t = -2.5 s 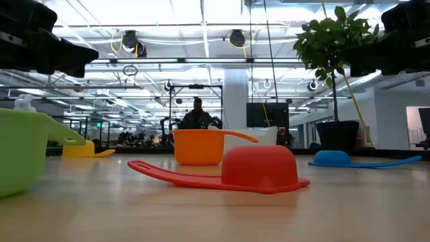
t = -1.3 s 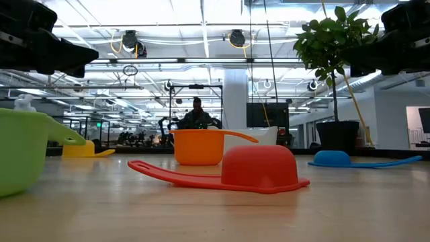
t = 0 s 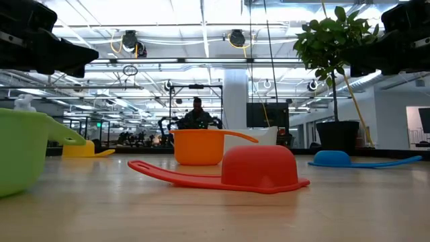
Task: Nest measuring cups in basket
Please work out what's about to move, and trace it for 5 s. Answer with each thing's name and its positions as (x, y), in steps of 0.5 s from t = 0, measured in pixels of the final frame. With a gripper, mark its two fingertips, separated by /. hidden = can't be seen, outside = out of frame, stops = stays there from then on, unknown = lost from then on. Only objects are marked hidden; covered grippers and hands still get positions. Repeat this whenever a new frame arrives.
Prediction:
robot's left gripper: (98, 56)/(96, 55) (98, 56)/(96, 55) (98, 56)/(96, 55) (100, 55)/(98, 54) (99, 49)/(97, 47) (108, 1)/outside (146, 12)/(144, 9) (153, 51)/(154, 43) (107, 87)/(106, 79) (82, 105)/(75, 104) (67, 152)/(53, 154)
robot's right gripper: (344, 64)/(344, 64) (344, 64)/(344, 64) (344, 65)/(344, 65) (344, 62)/(344, 62) (343, 39)/(343, 39) (340, 43)/(340, 43) (337, 40)/(337, 40) (309, 1)/(309, 1) (293, 15)/(293, 15) (296, 25)/(296, 25) (297, 29)/(297, 29)

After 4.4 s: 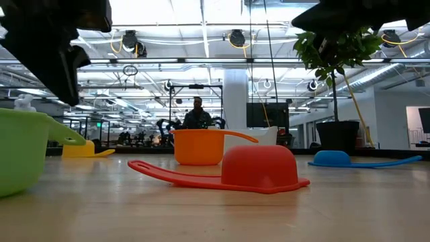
green measuring cup: (15, 151) (15, 151) (21, 150) (28, 149) (28, 149) (28, 149) (29, 148) (35, 125) (46, 61) hidden hidden
robot's left gripper: (79, 104)/(73, 102) (58, 147)/(44, 149) (142, 122)/(133, 121) outside outside outside outside outside outside outside outside
robot's right gripper: (295, 22)/(295, 22) (297, 29)/(297, 29) (297, 29)/(297, 29) (298, 34)/(298, 34) (292, 51)/(292, 51) (291, 57)/(291, 57) (291, 57)/(291, 57) (291, 56)/(291, 56) (276, 10)/(276, 10) outside outside

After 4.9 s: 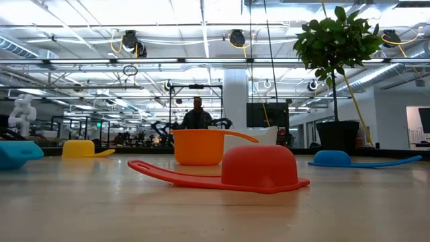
green measuring cup: hidden hidden hidden hidden hidden hidden (173, 14) (195, 68) (201, 81) (196, 104) (196, 115)
robot's right gripper: outside outside outside outside outside outside outside (230, 46)/(230, 46) (236, 68)/(236, 68) (231, 89)/(231, 89) (232, 97)/(232, 95)

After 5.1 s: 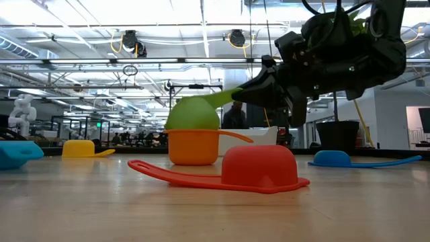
green measuring cup: (196, 116) (196, 122) (196, 127) (196, 143) stops
robot's right gripper: (232, 98)/(231, 95) (234, 107)/(233, 103) (243, 111)/(241, 110) (245, 89)/(248, 93) (231, 99)/(235, 108) (231, 123)/(233, 127) (234, 141)/(230, 142) (233, 141)/(231, 142) (231, 139)/(230, 140) (237, 103)/(236, 106) (260, 40)/(255, 50)

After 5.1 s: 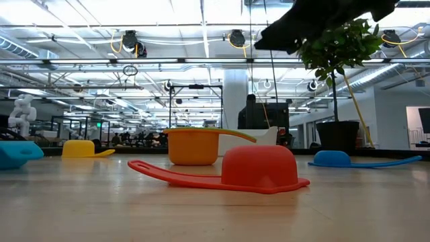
robot's left gripper: outside outside outside outside (121, 4)/outside outside outside outside outside outside outside
robot's right gripper: (263, 33)/(258, 44) (267, 29)/(263, 40) (283, 41)/(280, 58) (323, 50)/(320, 72) (333, 80)/(333, 98) (391, 100)/(386, 120) outside outside outside outside outside

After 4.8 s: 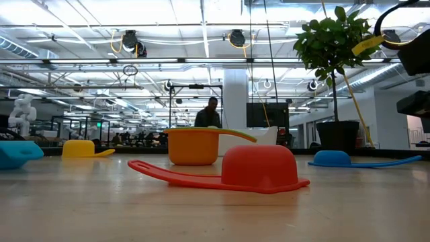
robot's right gripper: outside outside outside outside (401, 11)/(401, 11) outside outside outside outside outside outside

